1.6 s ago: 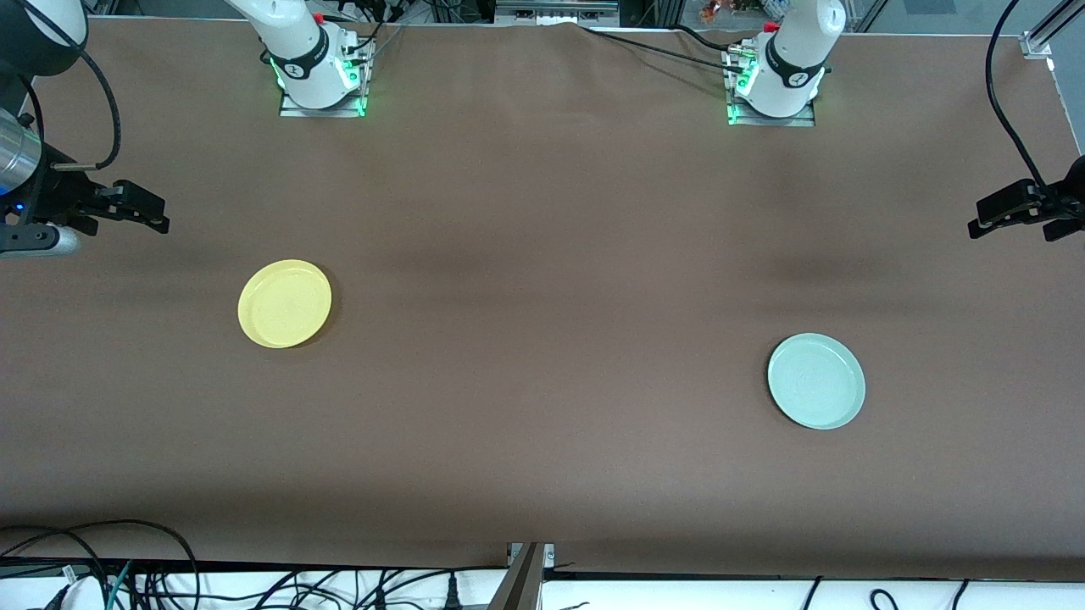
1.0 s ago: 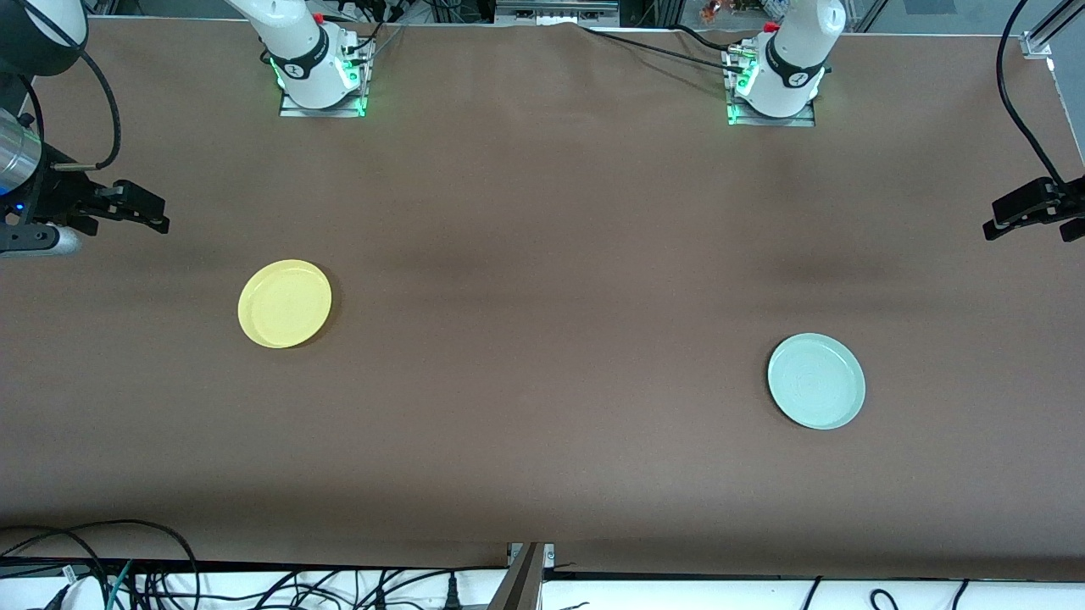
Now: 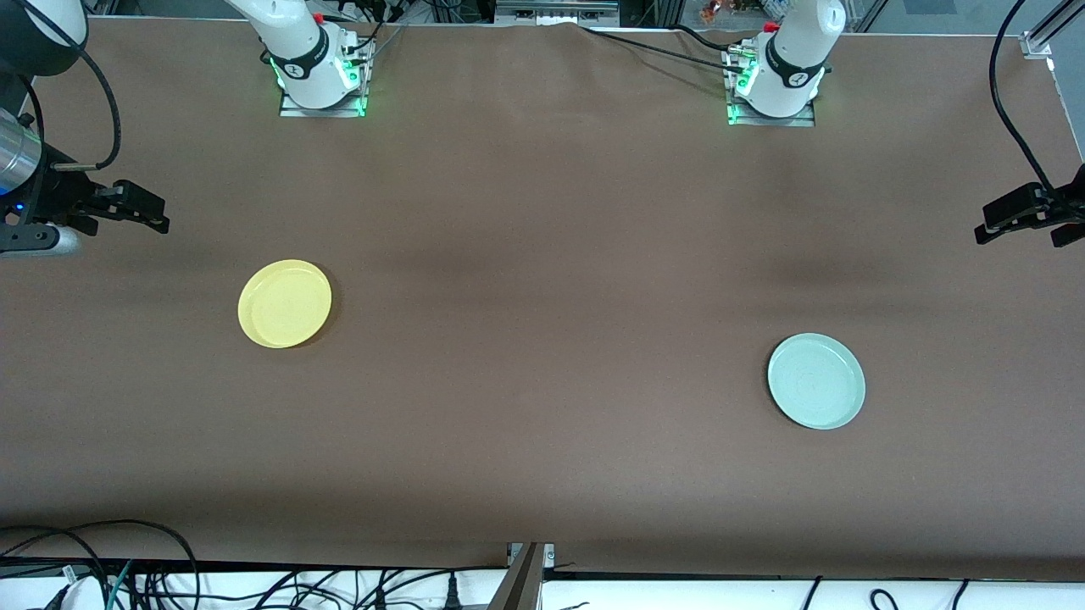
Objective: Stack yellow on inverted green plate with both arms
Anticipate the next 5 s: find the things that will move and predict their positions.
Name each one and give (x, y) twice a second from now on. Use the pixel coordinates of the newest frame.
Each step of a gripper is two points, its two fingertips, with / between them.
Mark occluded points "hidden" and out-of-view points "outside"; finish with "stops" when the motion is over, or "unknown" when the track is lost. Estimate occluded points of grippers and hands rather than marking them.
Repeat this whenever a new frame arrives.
robot's left gripper: (978, 237)/(1049, 239) (949, 268)/(1013, 269) (906, 338)/(962, 336) (864, 361)/(913, 359) (849, 366)/(894, 362) (847, 368)/(881, 365) (845, 374)/(871, 372) stops

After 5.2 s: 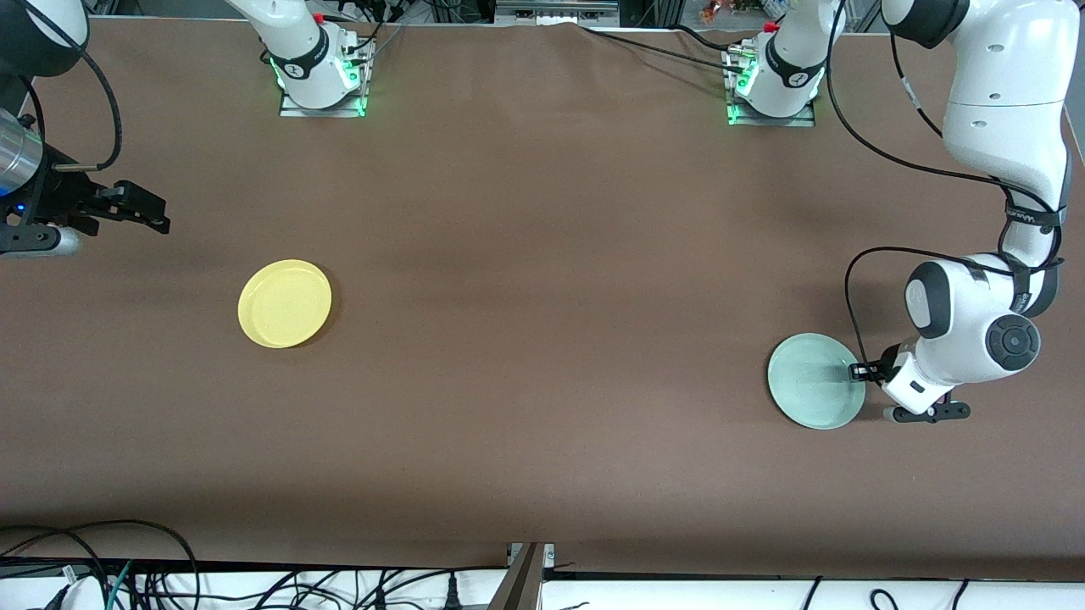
pale green plate: (815, 381) (815, 381) (812, 380) (809, 380) (788, 372) (751, 364) (698, 353) (658, 335) (634, 327) (620, 321) (611, 314)
robot's left gripper: (851, 377)/(870, 376) (853, 377)/(867, 375) (858, 376)/(860, 376) (853, 375)/(855, 375) (846, 372)/(848, 372) (813, 367)/(814, 367) (739, 339)/(741, 339) (681, 316)/(683, 315) (636, 301)/(637, 301) (625, 297)/(625, 297) (612, 285)/(613, 285)

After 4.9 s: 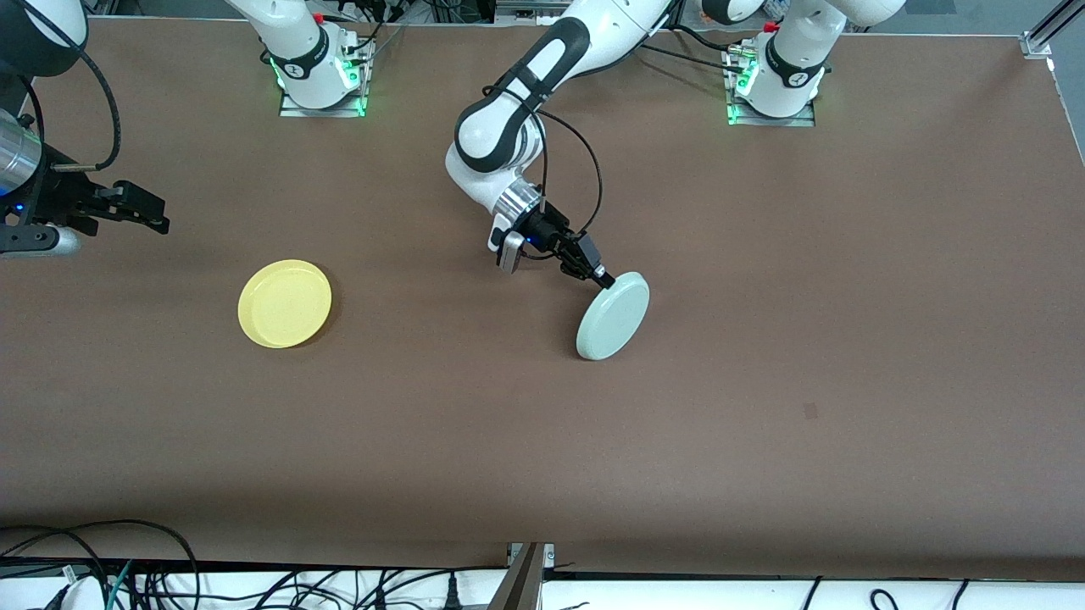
pale green plate: (612, 315) (601, 308) (583, 298) (558, 291) (546, 291) stops
robot's left gripper: (613, 286)/(614, 285) (599, 277)/(600, 275) (576, 266)/(583, 255) (507, 257)/(537, 242) (471, 280)/(512, 276) (465, 310)/(511, 301) (502, 317)/(554, 301) (556, 302)/(612, 284) (635, 258)/(697, 239) (738, 217)/(810, 209) (871, 200)/(945, 202)
robot's right gripper: (98, 230)/(163, 228) (98, 230)/(163, 228) (98, 230)/(163, 228) (99, 229)/(164, 227) (99, 229)/(164, 227) (100, 229)/(165, 227) (112, 224)/(176, 221) (136, 205)/(195, 201) (122, 228)/(175, 232) (175, 290)/(222, 294) (216, 307)/(259, 311)

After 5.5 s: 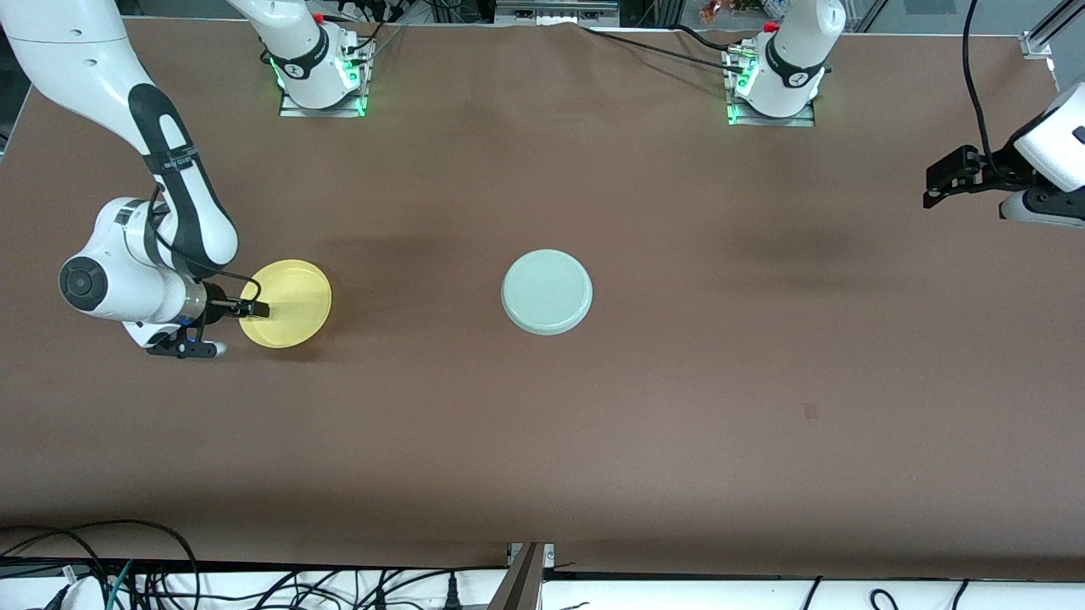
yellow plate: (285, 303) (292, 305) (327, 315) (392, 330) (470, 328) (514, 321) (546, 301) (548, 291) stops
robot's left gripper: (927, 202)/(997, 211) (930, 200)/(999, 209) (939, 199)/(1009, 208) (956, 204)/(1029, 211) (959, 211)/(1032, 218) (967, 214)/(1040, 221) stops
robot's right gripper: (231, 310)/(265, 312) (244, 309)/(251, 309) (281, 317)/(282, 317) (348, 332)/(349, 332) (418, 325)/(419, 325) (469, 319)/(470, 319) (500, 298)/(500, 298) (502, 288)/(503, 288) (499, 287)/(505, 286) (454, 293)/(491, 289) (303, 296)/(356, 297)

